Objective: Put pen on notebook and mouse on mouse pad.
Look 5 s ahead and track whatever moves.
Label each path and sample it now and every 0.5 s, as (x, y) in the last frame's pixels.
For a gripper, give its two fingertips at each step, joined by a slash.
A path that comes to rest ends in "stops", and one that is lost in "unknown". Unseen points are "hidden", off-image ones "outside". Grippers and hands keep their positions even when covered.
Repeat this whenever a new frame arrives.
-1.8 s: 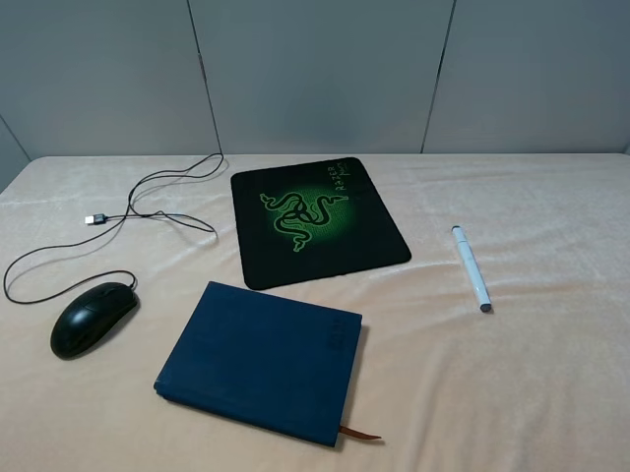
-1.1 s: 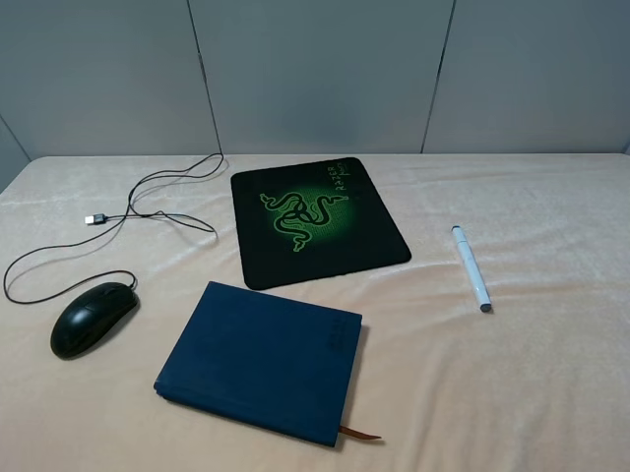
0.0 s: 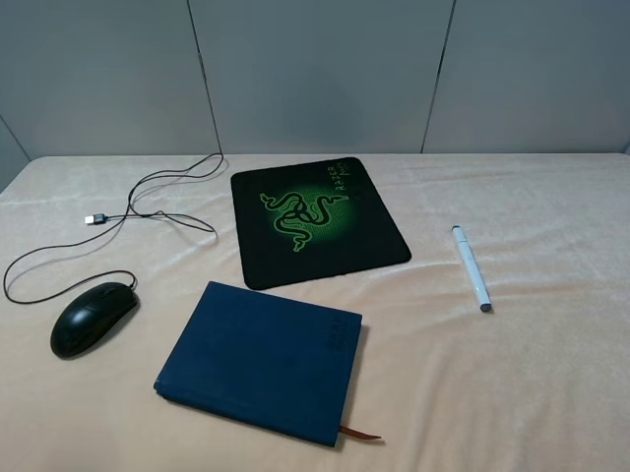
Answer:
black wired mouse: (93, 319) (93, 319) (93, 319) (93, 319) (93, 319) (93, 319) (91, 319) (85, 297) (98, 229) (168, 183) (249, 179)
left gripper: outside (0, 261)/(28, 265) (0, 275)/(54, 283) (19, 304)/(93, 317) (48, 315)/(117, 331) (62, 314)/(120, 329) (67, 314)/(115, 327) (63, 293)/(108, 306) (77, 224)/(123, 236) (148, 179)/(192, 190) (233, 177)/(272, 186)

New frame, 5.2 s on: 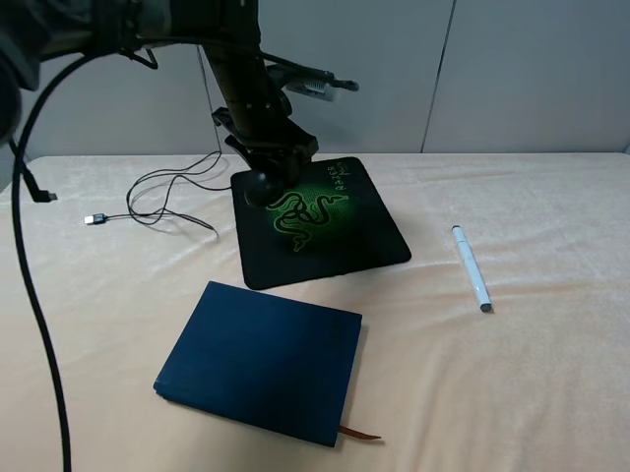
black wired mouse: (272, 178) (297, 196) (302, 198) (301, 206) stops
left gripper: (257, 177)/(294, 186) (284, 192)/(318, 201) (288, 194)/(322, 203) (279, 179)/(333, 202) (275, 159)/(329, 179) (250, 107)/(313, 128) (201, 77)/(275, 98) (97, 111)/(185, 144) (16, 223)/(43, 255) outside outside

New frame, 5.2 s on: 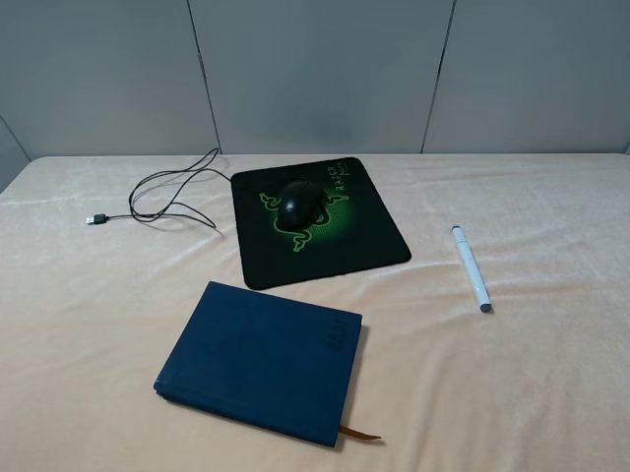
right gripper: outside outside outside outside outside outside outside (460, 202)/(534, 178) (442, 224)/(511, 203) (432, 252)/(496, 231) (433, 267)/(493, 245)

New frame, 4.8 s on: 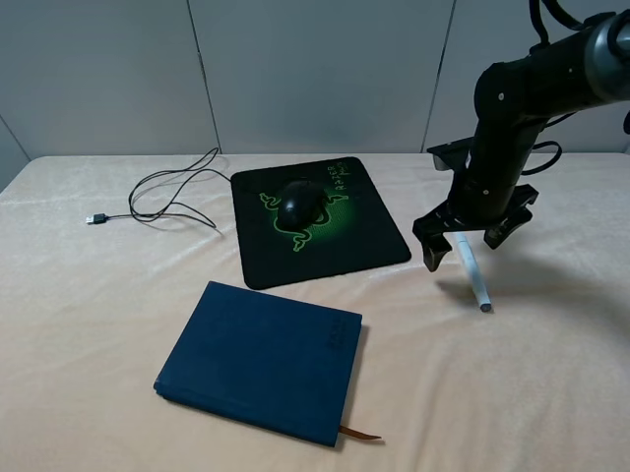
white marker pen: (471, 268) (471, 268) (471, 268) (471, 269) (468, 269) (468, 267) (465, 255) (443, 256) (368, 294) (294, 331) (263, 344)
right gripper: (430, 269)/(490, 247) (439, 262)/(500, 242) (431, 269)/(490, 252) (436, 274)/(486, 260) (454, 270)/(472, 264) (457, 268)/(473, 261) (453, 257)/(470, 250) (429, 257)/(447, 250) (354, 297)/(373, 288) (282, 336)/(302, 326) (251, 349)/(270, 339)

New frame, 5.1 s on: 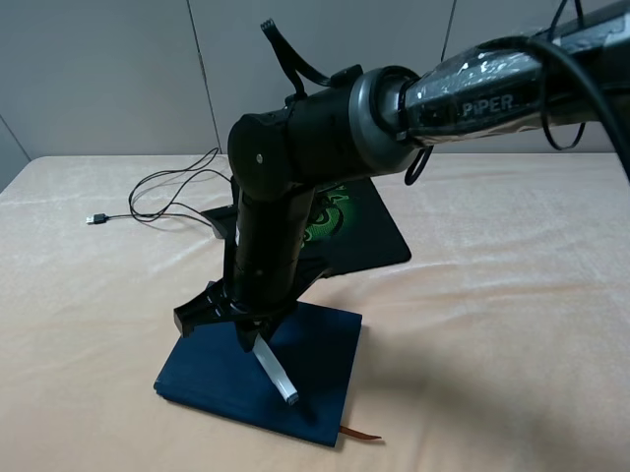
white marker pen: (259, 345) (266, 352) (270, 352) stops
right gripper: (247, 350)/(266, 340) (253, 357)/(274, 346) (228, 366)/(292, 328) (216, 364)/(288, 317) (200, 334)/(277, 285) (185, 293)/(267, 242) (254, 263)/(339, 216) (326, 237)/(412, 192) (474, 311)/(530, 207) outside outside

